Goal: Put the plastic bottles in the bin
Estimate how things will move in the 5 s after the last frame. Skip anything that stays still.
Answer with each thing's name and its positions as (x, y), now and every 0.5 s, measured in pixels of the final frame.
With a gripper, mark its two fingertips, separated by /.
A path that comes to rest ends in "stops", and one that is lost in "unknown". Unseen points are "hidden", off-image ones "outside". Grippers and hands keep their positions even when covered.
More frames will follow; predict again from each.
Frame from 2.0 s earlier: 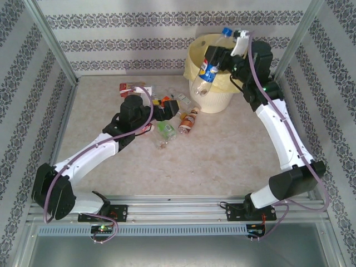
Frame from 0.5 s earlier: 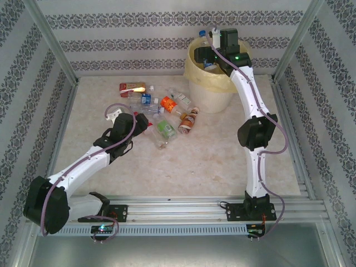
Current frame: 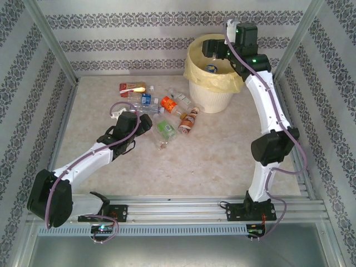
brown coffee bottle: (188, 121) (188, 121) (188, 121) (188, 121) (188, 121) (188, 121) (187, 113) (184, 103) (182, 77) (204, 56) (219, 54)
robot's left gripper: (130, 128)/(146, 119) (129, 130)/(145, 121) (129, 132)/(145, 122) (130, 132)/(146, 122) (132, 134)/(148, 124) (133, 134)/(149, 125) (133, 134)/(149, 125) (133, 134)/(150, 125) (137, 133)/(153, 125) stops
robot's right gripper: (206, 45)/(226, 44) (201, 57)/(221, 59) (199, 95)/(217, 103) (188, 111)/(203, 120) (181, 120)/(196, 128) (182, 123)/(192, 128) (184, 121)/(193, 124) (179, 111)/(189, 112) (173, 91)/(183, 90) (202, 53)/(212, 53) (214, 57)/(229, 58)

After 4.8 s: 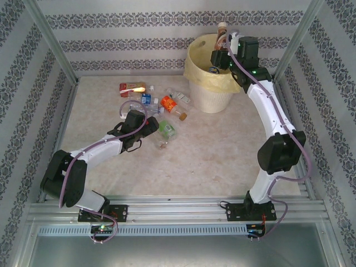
brown coffee bottle: (221, 45) (216, 68) hidden hidden hidden (219, 72) (219, 72) (219, 72) (219, 72) hidden hidden
cola bottle with red cap: (152, 132) (152, 132) (152, 132) (152, 132) (151, 126) (151, 120) (160, 92) (166, 83) (167, 84) (175, 77) (224, 38)
robot's left gripper: (138, 132)/(154, 123) (138, 133)/(154, 124) (139, 136)/(156, 126) (136, 128)/(150, 118) (140, 128)/(148, 122) (141, 112)/(150, 108) (157, 85)/(165, 83) (165, 74)/(171, 73) (168, 75)/(173, 74) (166, 74)/(175, 72) (142, 87)/(157, 82)
robot's right gripper: (214, 55)/(224, 55) (218, 54)/(238, 57) (220, 59)/(242, 62) (220, 67)/(242, 70) (218, 68)/(240, 70) (200, 78)/(220, 75) (178, 92)/(193, 85) (161, 99)/(172, 95) (163, 96)/(169, 94) (171, 89)/(177, 87) (215, 50)/(225, 50)

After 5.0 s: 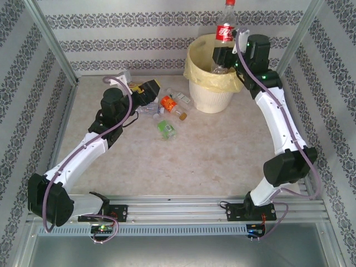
cola bottle with red cap: (224, 38) (224, 44) (215, 63) hidden (212, 66) (212, 66) (212, 66) (212, 66) (212, 66) hidden (212, 66)
green-label bottle: (165, 128) (165, 128) (165, 128) (165, 128) (165, 128) (165, 127) (164, 124) (165, 116) (182, 78) (201, 48) (204, 51)
robot's left gripper: (142, 87)/(157, 82) (135, 102)/(151, 95) (134, 109)/(151, 101) (131, 114)/(146, 103) (124, 120)/(138, 107) (122, 123)/(136, 109) (122, 123)/(136, 109) (122, 123)/(136, 109) (124, 124)/(138, 110) stops
robot's right gripper: (215, 50)/(224, 50) (220, 54)/(233, 52) (218, 58)/(238, 54) (208, 58)/(230, 55) (169, 103)/(188, 98) (160, 128)/(176, 121) (162, 133)/(173, 130) (163, 127)/(172, 123) (176, 90)/(186, 87) (204, 50)/(214, 49) (195, 55)/(212, 55)

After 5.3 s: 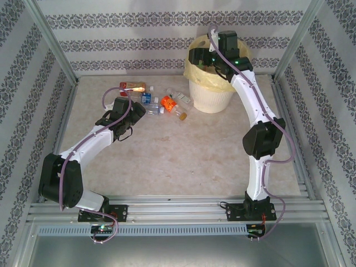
orange-label bottle: (172, 107) (172, 107) (172, 107) (172, 107) (172, 107) (172, 108) (171, 108) (178, 96) (196, 70) (221, 50) (232, 48)
robot's right gripper: (192, 54)/(210, 55) (193, 55)/(212, 55) (174, 92)/(192, 83) (167, 107)/(181, 100) (166, 107)/(178, 103) (170, 113)/(181, 110) (172, 118)/(180, 116) (171, 105)/(180, 103) (189, 81)/(198, 80) (216, 61)/(225, 61) (229, 57)/(241, 58)

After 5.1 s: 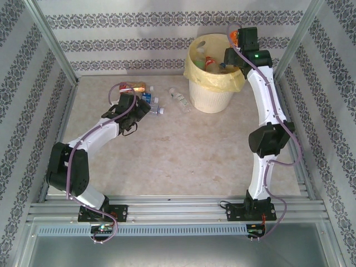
orange-label bottle: (233, 48) (226, 63) stops
clear bluish bottle with white cap: (146, 110) (146, 110) (146, 110) (146, 109) (147, 107) (145, 110) (141, 119) (147, 104) (153, 93) (155, 91) (162, 86)
robot's left gripper: (132, 121)/(145, 108) (130, 118)/(144, 104) (131, 118)/(142, 104) (133, 117)/(141, 104) (134, 113)/(140, 103) (131, 111)/(139, 101) (131, 117)/(137, 110) (138, 97)/(145, 92) (150, 82)/(156, 79) (155, 79)/(160, 77) (154, 78)/(163, 73)
robot's right gripper: (231, 57)/(245, 58) (234, 57)/(255, 59) (228, 57)/(252, 60) (219, 59)/(242, 60) (216, 60)/(239, 61) (211, 62)/(234, 62) (203, 68)/(226, 66) (179, 87)/(196, 86) (156, 96)/(169, 93) (149, 100)/(157, 97) (152, 96)/(157, 95)

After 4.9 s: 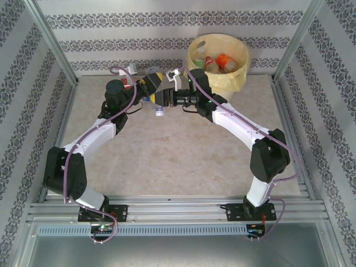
clear bluish bottle with white cap: (156, 91) (189, 65) (231, 37) (231, 52) (229, 55) (226, 58) stops
clear bottle with white-green label: hidden (180, 100) (180, 100) (180, 100) (180, 100) (180, 100) (180, 100) (179, 100) (178, 101) (174, 89) (176, 64)
robot's left gripper: (155, 78)/(161, 75) (145, 74)/(155, 70) (131, 100)/(145, 90) (127, 110)/(141, 99) (129, 115)/(142, 103) (128, 122)/(141, 110) stops
robot's right gripper: (152, 98)/(156, 97) (182, 72)/(189, 71) (225, 41)/(236, 41) (225, 49)/(246, 49) (193, 55)/(215, 52) (163, 90)/(181, 83) (173, 97)/(189, 90) (174, 106)/(190, 101) (176, 107)/(186, 105) (173, 100)/(182, 98) (169, 78)/(178, 75)

